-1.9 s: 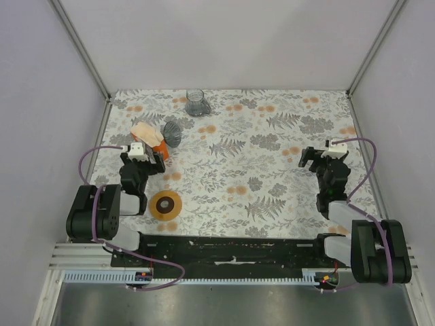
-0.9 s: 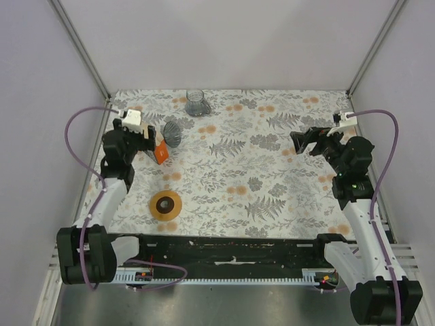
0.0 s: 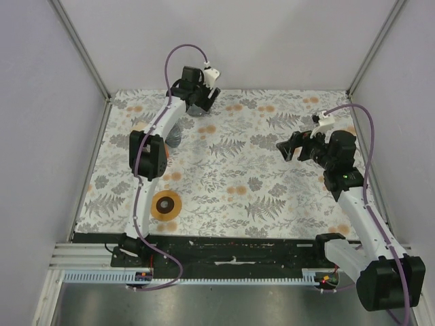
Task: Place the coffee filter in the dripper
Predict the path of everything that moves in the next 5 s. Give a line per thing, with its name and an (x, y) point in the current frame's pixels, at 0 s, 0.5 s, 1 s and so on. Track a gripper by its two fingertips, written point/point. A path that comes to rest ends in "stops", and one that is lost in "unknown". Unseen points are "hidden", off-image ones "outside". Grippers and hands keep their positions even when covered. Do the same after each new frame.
glass carafe: (197, 104) (197, 104) (211, 133) (228, 164) (232, 170) stops
wooden ring holder: (165, 205) (165, 205) (165, 205) (165, 205) (165, 205) (165, 205) (165, 205) (166, 203) (174, 185) (190, 181) (192, 178)
robot's left gripper: (199, 95)/(212, 105) (204, 99)/(208, 102) (217, 124)/(217, 124) (237, 172)/(238, 173) (233, 158)/(239, 171) (156, 173)/(166, 181) (154, 193)/(163, 199) (159, 197)/(165, 202) (171, 182)/(171, 182) (190, 173)/(190, 173) (194, 174)/(194, 174)
robot's right gripper: (278, 144)/(297, 139) (276, 146)/(295, 141) (277, 145)/(296, 139) (275, 146)/(294, 139) (276, 147)/(295, 139) (272, 150)/(291, 141) (269, 151)/(288, 141) (269, 151)/(289, 141) (260, 156)/(278, 145) (217, 181)/(224, 155) (197, 174)/(202, 156)

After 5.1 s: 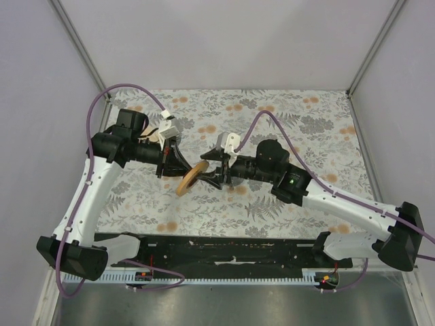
wooden ring holder: (192, 178) (188, 177) (211, 161) (230, 156) (231, 159) stops
ribbed glass dripper cone: (172, 134) (172, 134) hidden hidden hidden hidden (172, 134) (172, 134) (171, 135) (188, 131) (233, 147)
robot's left gripper: (195, 174)/(195, 174) (186, 155)/(192, 165) (177, 141)/(189, 148) (177, 143)/(189, 150) (177, 144)/(190, 151) (178, 144)/(190, 151) (171, 133)/(185, 139) (170, 116)/(183, 126) (165, 122)/(169, 125) (183, 121)/(183, 121) (231, 134)/(231, 134)
robot's right gripper: (195, 174)/(200, 156) (202, 172)/(202, 171) (229, 154)/(230, 154) (240, 157)/(241, 157) (240, 160)/(241, 160) (243, 158)/(249, 159) (249, 150)/(262, 150) (255, 151)/(273, 147) (257, 154)/(275, 149) (258, 148)/(278, 143) (242, 133)/(258, 127)

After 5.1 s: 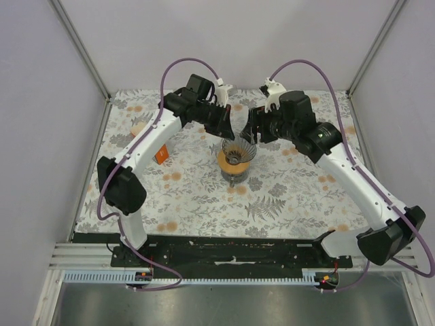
ribbed glass dripper cone: (239, 149) (237, 149) (234, 148) (233, 153) (233, 153) (233, 154) (235, 156) stops
robot's left gripper: (233, 137)/(233, 137) (232, 138)/(232, 138) (228, 138)/(228, 138) (226, 145)/(226, 145) (227, 146)/(227, 146) (228, 147)/(228, 147) (229, 149)/(230, 151) (227, 150)/(235, 156) (174, 120)/(192, 124) (130, 133)/(147, 129) (141, 137)/(141, 137)
robot's right gripper: (241, 134)/(257, 129) (247, 148)/(250, 148) (245, 142)/(245, 142) (244, 148)/(244, 148) (244, 149)/(244, 149) (245, 150)/(245, 150) (245, 151)/(245, 151) (245, 154)/(252, 152) (244, 149)/(263, 143) (246, 150)/(266, 144) (247, 152)/(267, 145)

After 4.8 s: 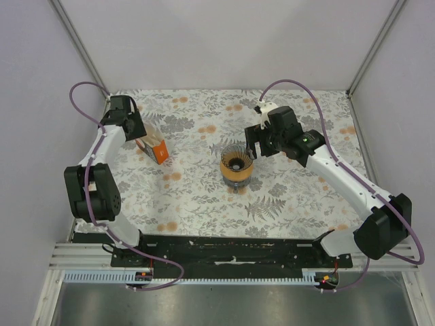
orange filter box: (153, 145) (169, 151) (175, 159) (176, 165) (176, 165) (175, 164) (180, 166) (182, 168) (178, 168) (170, 167) (168, 167)
white paper coffee filter: hidden (173, 147) (174, 154) (176, 161) (177, 161) (176, 160) (180, 159) (185, 158) (197, 152) (213, 151) (210, 173)
robot's left gripper: (132, 137)/(142, 134) (149, 139)/(149, 139) (177, 148)/(177, 148) (176, 148)/(176, 148) (177, 149)/(177, 149) (176, 149)/(176, 149) (178, 150)/(178, 150) (180, 149)/(180, 149) (179, 152)/(179, 152) (167, 150)/(167, 150) (163, 148)/(175, 152)
robot's right gripper: (247, 152)/(267, 145) (246, 152)/(264, 144) (204, 157)/(212, 147) (177, 165)/(182, 162) (182, 164)/(187, 161) (179, 161)/(186, 159) (185, 156)/(185, 156) (191, 150)/(191, 150) (191, 142)/(191, 142) (211, 130)/(211, 130) (220, 136)/(220, 136)

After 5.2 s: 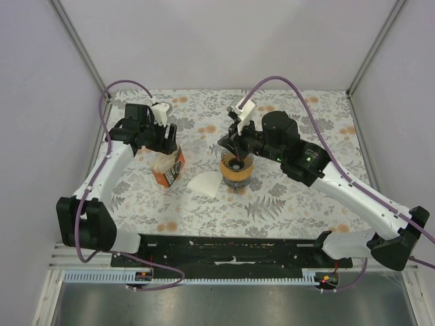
white paper coffee filter: (205, 184) (205, 184) (205, 184) (206, 186) (203, 181) (191, 160) hidden hidden hidden hidden hidden
robot's left gripper: (161, 143)/(176, 148) (191, 155)/(203, 165) (199, 168)/(208, 175) (203, 177)/(208, 180) (204, 177)/(204, 177) (192, 158)/(192, 158) (192, 170)/(192, 170) (196, 180)/(196, 180) (194, 180)/(194, 180) stops
robot's right gripper: (219, 141)/(219, 141) (234, 143)/(241, 136) (245, 145)/(257, 136) (246, 148)/(258, 139) (247, 149)/(260, 140) (243, 144)/(260, 130) (223, 162)/(233, 141) (206, 169)/(211, 156) (199, 173)/(201, 167) (196, 180)/(200, 168) (195, 176)/(199, 167)

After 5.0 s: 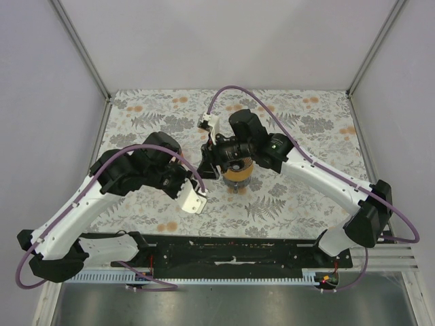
white paper coffee filter: hidden (208, 163) (223, 152) (235, 149) (234, 153) (234, 153) (234, 153) (234, 155) stops
robot's left gripper: (191, 181)/(191, 181) (192, 181)/(192, 181) (204, 148)/(207, 172) (203, 132)/(220, 138) (219, 148)/(227, 149) (220, 152)/(220, 152) (223, 154)/(223, 154) (224, 153)/(224, 153) (225, 153)/(225, 153) (224, 152)/(224, 152) (220, 147)/(227, 149)
robot's right gripper: (195, 176)/(199, 167) (208, 157)/(208, 157) (238, 137)/(238, 137) (244, 144)/(244, 144) (243, 150)/(243, 150) (245, 149)/(245, 149) (238, 139)/(246, 135) (235, 147)/(236, 146) (231, 142)/(233, 140) (236, 155)/(236, 155) (239, 159)/(239, 159)

